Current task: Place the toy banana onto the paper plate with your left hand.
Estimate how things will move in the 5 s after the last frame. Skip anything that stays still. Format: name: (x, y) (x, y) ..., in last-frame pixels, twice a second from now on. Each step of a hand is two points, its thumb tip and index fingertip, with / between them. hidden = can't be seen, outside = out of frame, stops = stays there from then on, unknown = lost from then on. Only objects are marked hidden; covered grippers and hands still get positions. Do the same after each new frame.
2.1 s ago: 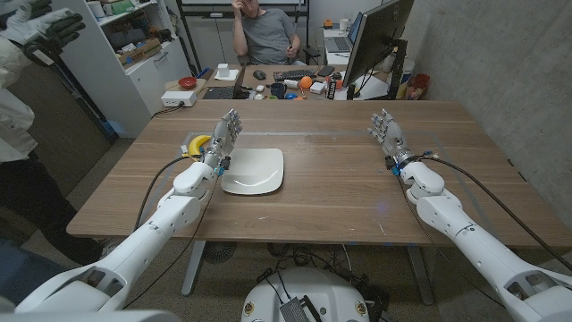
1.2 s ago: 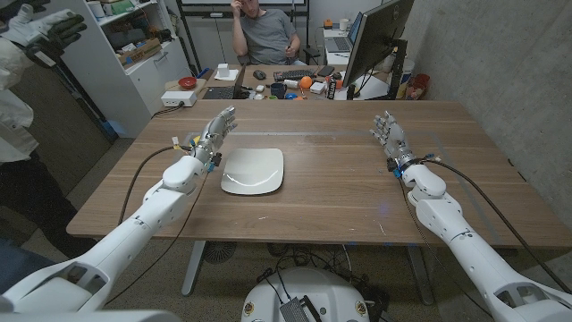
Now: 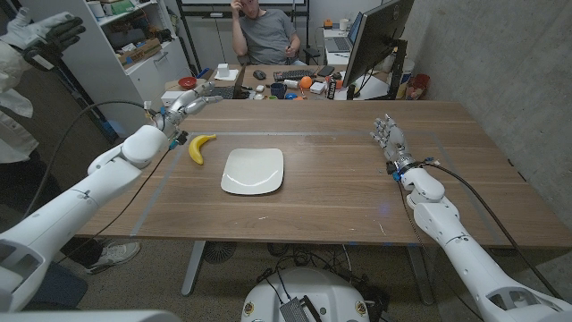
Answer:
left robot hand: (222, 98)/(214, 83) (224, 100)/(221, 79) (215, 114)/(221, 87) (207, 127)/(221, 94) (196, 133)/(220, 101) (190, 135)/(219, 106) (185, 141)/(216, 116) (181, 145)/(214, 122) (180, 149)/(214, 128) (181, 153)/(214, 134) (180, 156)/(214, 137)

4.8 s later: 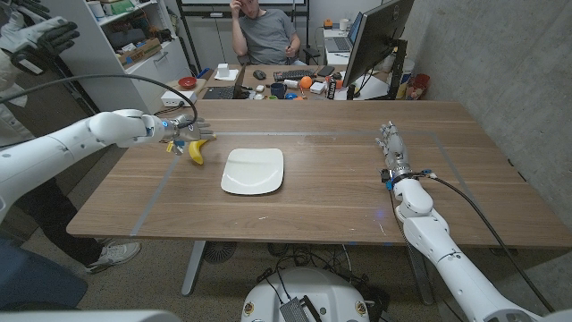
yellow toy banana: (198, 147) (198, 147) (198, 147) (198, 147) (200, 146) (201, 146) (201, 146) (199, 147) (198, 147) (200, 142) (201, 135)
left robot hand: (180, 155)/(213, 137) (180, 156)/(215, 138) (182, 161)/(218, 142) (184, 164)/(221, 147) (186, 162)/(221, 147) (189, 159)/(221, 147) (190, 159)/(219, 149) (191, 159)/(215, 151) (192, 157)/(210, 150) (193, 153)/(211, 145) (194, 147)/(211, 139)

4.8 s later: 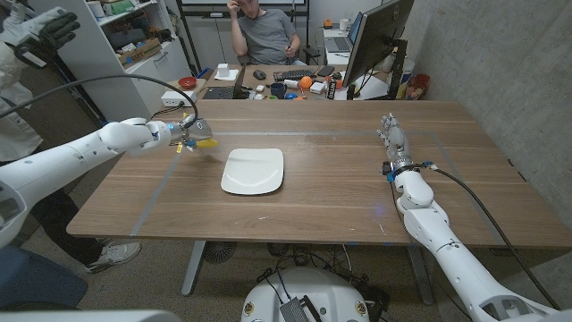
yellow toy banana: (200, 139) (202, 131) (204, 125) (209, 122) (219, 123) (227, 124) (234, 129) (240, 134) (246, 139) (249, 144) (249, 151)
left robot hand: (193, 150)/(211, 142) (196, 142)/(212, 133) (200, 136)/(213, 126) (207, 134)/(217, 123) (220, 134)/(228, 123) (229, 136)/(236, 123) (236, 141)/(242, 128) (242, 147)/(248, 133) (248, 152)/(254, 138) (251, 158)/(257, 143) (250, 165)/(257, 150)

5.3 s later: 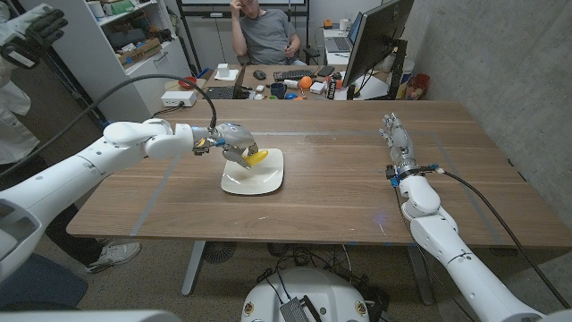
left robot hand: (249, 168)/(256, 153) (248, 173)/(256, 157) (248, 175)/(256, 159) (245, 175)/(256, 163) (242, 175)/(256, 166) (239, 176)/(256, 166) (238, 176)/(258, 163) (240, 175)/(261, 157) (240, 173)/(265, 152) (242, 166)/(264, 144) (248, 159)/(262, 137)

